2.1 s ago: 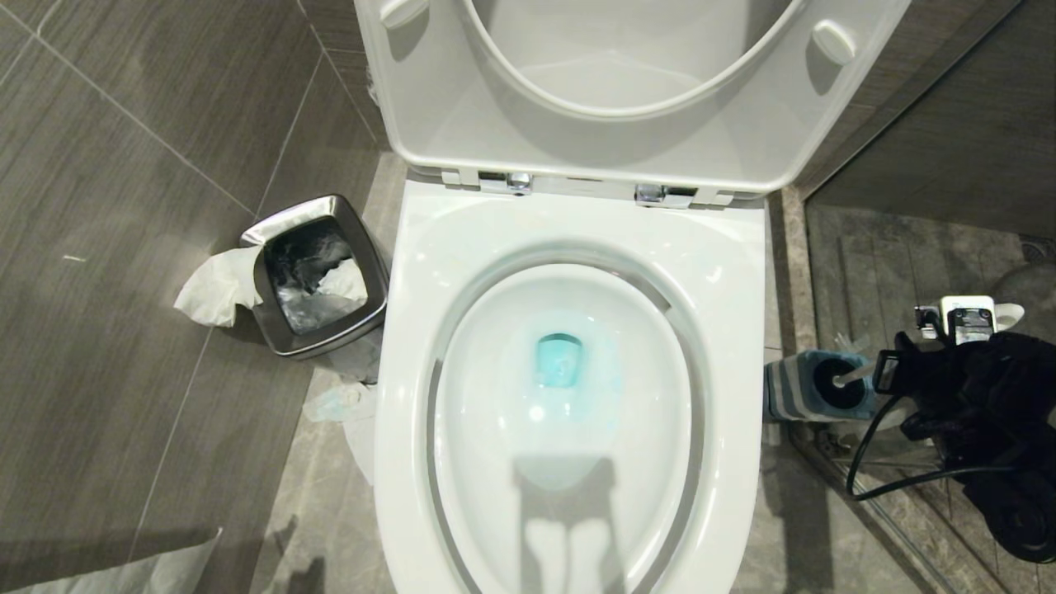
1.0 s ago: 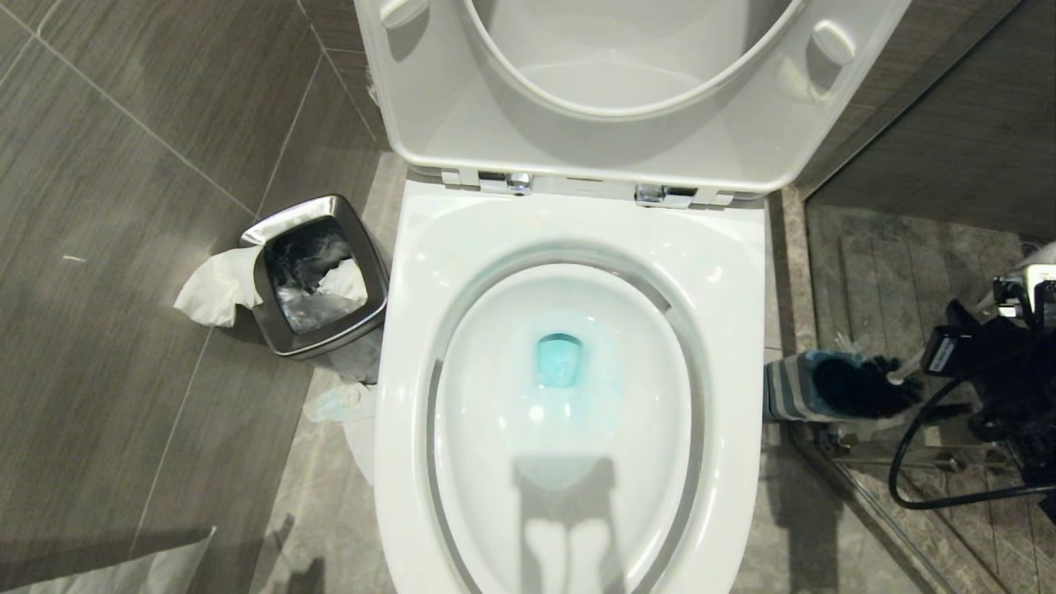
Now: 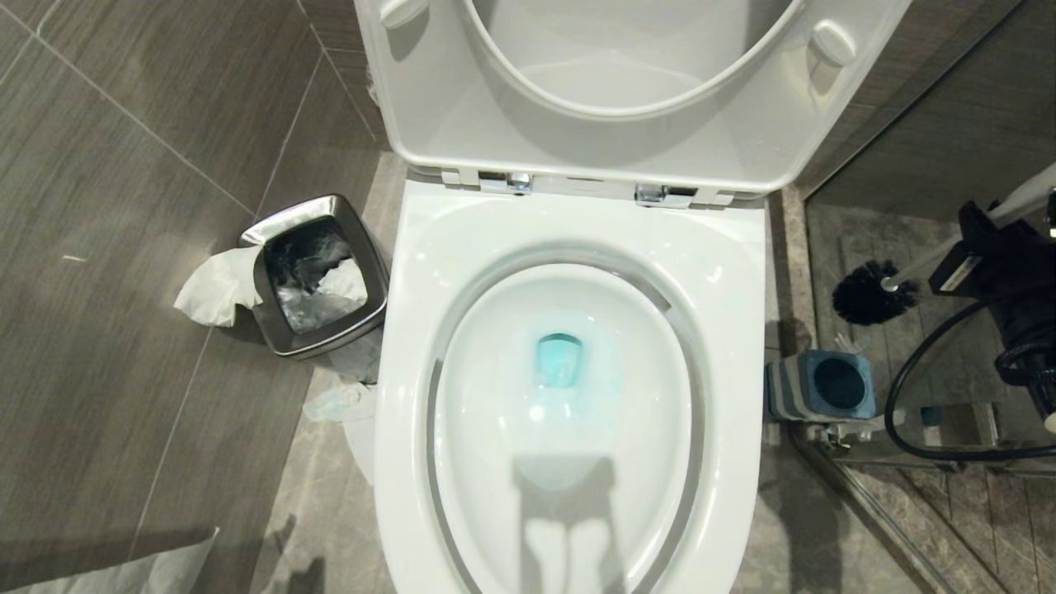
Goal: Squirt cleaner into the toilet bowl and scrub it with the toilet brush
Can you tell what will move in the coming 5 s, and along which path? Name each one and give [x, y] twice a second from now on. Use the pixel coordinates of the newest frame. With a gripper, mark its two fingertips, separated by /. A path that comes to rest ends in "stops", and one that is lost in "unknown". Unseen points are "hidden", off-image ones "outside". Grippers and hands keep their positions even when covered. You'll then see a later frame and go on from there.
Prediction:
toilet brush with white handle and black bristles: [947, 248] [938, 227] [949, 234] [954, 249] [952, 259] [957, 251] [960, 238] [940, 239] [919, 206] [897, 170] [864, 139]
robot's right gripper: [972, 211]/[991, 211] [968, 179]/[987, 180] [1035, 129]/outside outside outside outside outside outside outside outside outside

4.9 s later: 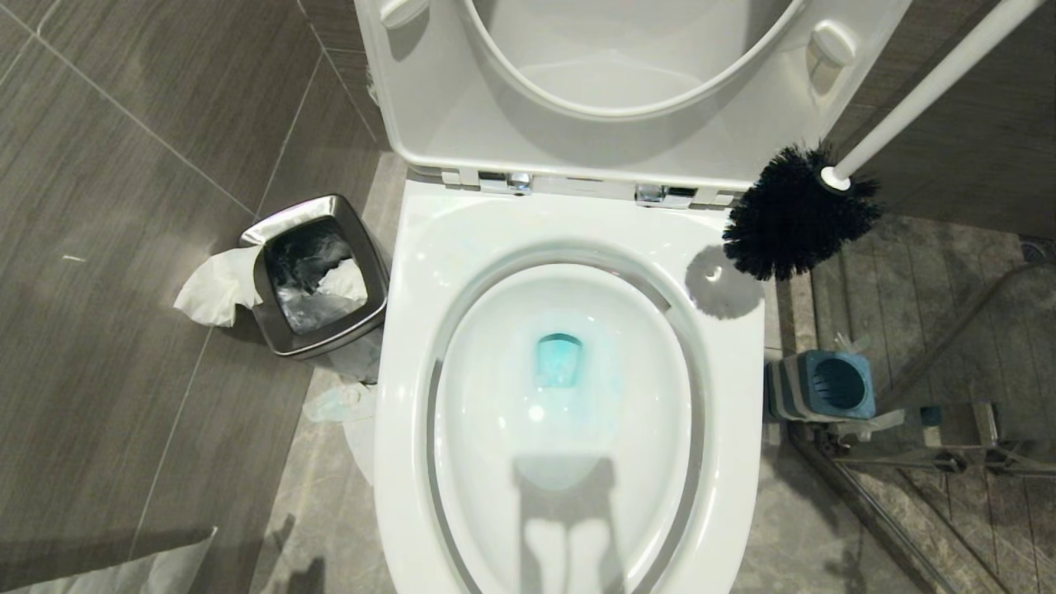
toilet brush with white handle and black bristles: [878, 139] [774, 139] [698, 147] [661, 159] [662, 169] [678, 178] [683, 183] [669, 181] [640, 200] [607, 243] [580, 279]
robot's right gripper: outside outside outside outside outside outside outside [704, 19]/[726, 15] [629, 120]/[648, 117] [569, 213]/[584, 209] [566, 267]/[580, 263]

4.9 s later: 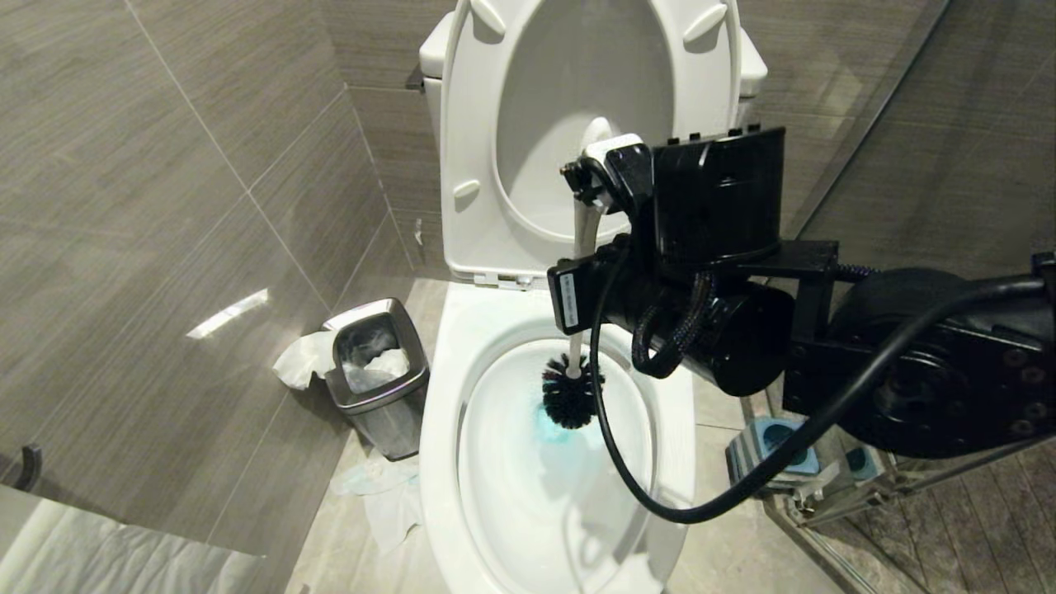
toilet brush with white handle and black bristles: [582, 276] [574, 289] [565, 303] [558, 319] [556, 342] [550, 343] [555, 311] [562, 274] [553, 304] [547, 338] [546, 352]
robot's right gripper: [566, 261]/[580, 257] [565, 271]/[579, 267] [555, 269]/[568, 265] [539, 301]/[551, 297] [547, 323]/[558, 320] [536, 327]/[546, 324] [544, 290]/[555, 287] [552, 247]/[565, 245] [539, 289]/[550, 286] [538, 327]/[548, 324] [541, 333]/[552, 331]

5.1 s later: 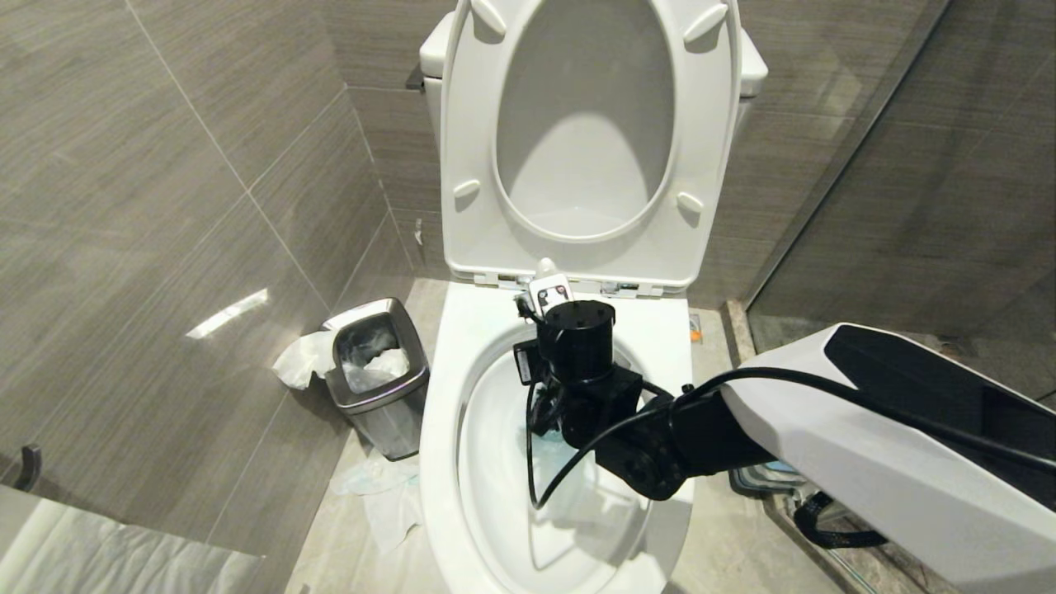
toilet brush with white handle and black bristles: [548, 348] [574, 309] [597, 322] [580, 316] [562, 309] [537, 311] [512, 314] [493, 332] [499, 380] [537, 420] [592, 432]
robot's right gripper: [544, 324]/[554, 321] [567, 286]/[579, 283] [584, 297]/[597, 294] [572, 303]/[584, 301] [560, 290]/[571, 288] [538, 273]/[549, 271] [505, 287]/[516, 285] [478, 299]/[489, 297] [479, 348]/[492, 345] [523, 392]/[537, 388] [581, 405]/[596, 402]

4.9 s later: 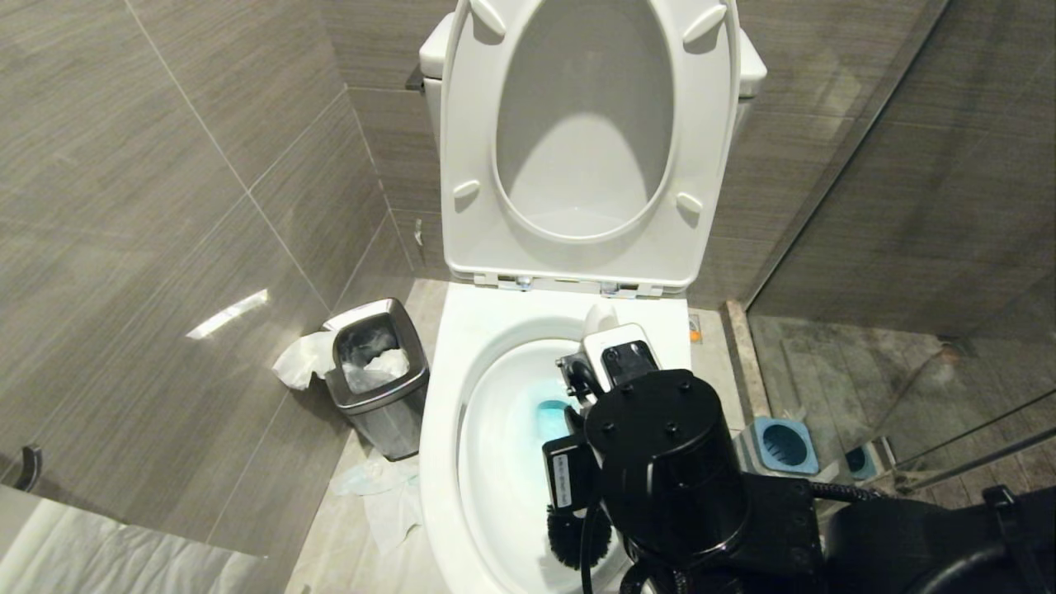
toilet brush with white handle and black bristles: [586, 437] [635, 400] [637, 351] [603, 327] [569, 309] [514, 318] [492, 360] [532, 409] [590, 407] [631, 390] [623, 353]
robot's right gripper: [574, 407]/[589, 404] [626, 371]/[640, 369] [631, 328]/[644, 327] [598, 302]/[609, 302] [564, 288]/[574, 287] [502, 299]/[513, 297] [479, 339]/[491, 337] [520, 384]/[534, 381] [586, 392]/[600, 390] [633, 364]/[647, 364] [616, 325]/[628, 325]

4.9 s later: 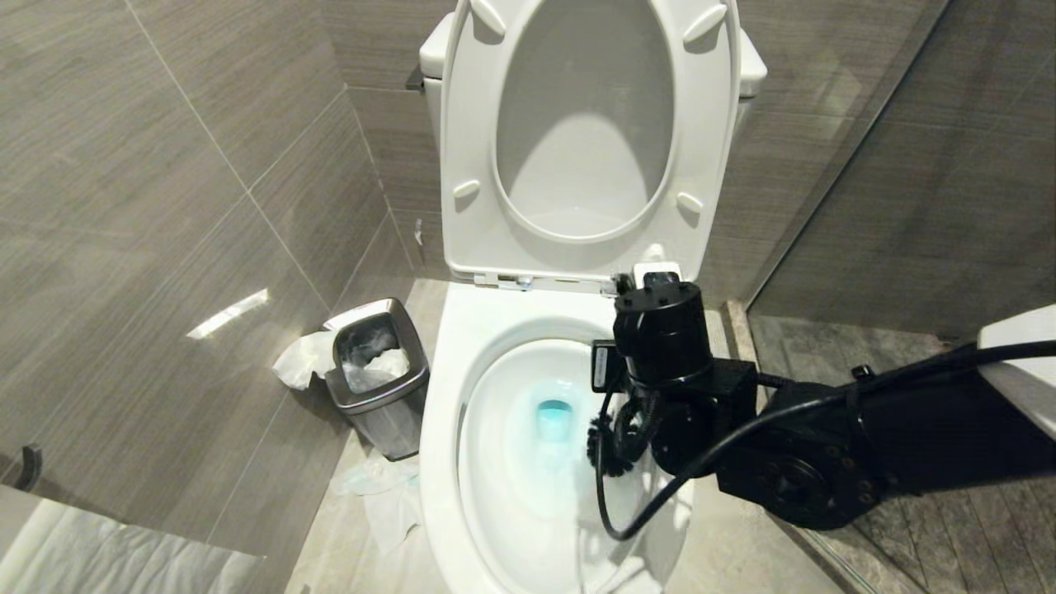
toilet brush with white handle and black bristles: [632, 361] [600, 330] [567, 321] [534, 323] [532, 327] [537, 327] [545, 332] [562, 342] [563, 324] [568, 289] [564, 294]
robot's right gripper: [625, 335]/[637, 335] [591, 305]/[602, 305] [561, 297]/[572, 297] [523, 302]/[535, 301] [511, 322]/[523, 321] [531, 303]/[544, 303] [540, 314]/[552, 313] [559, 316]/[569, 316] [556, 312]/[567, 311] [565, 257]/[577, 257] [558, 274]/[570, 274]

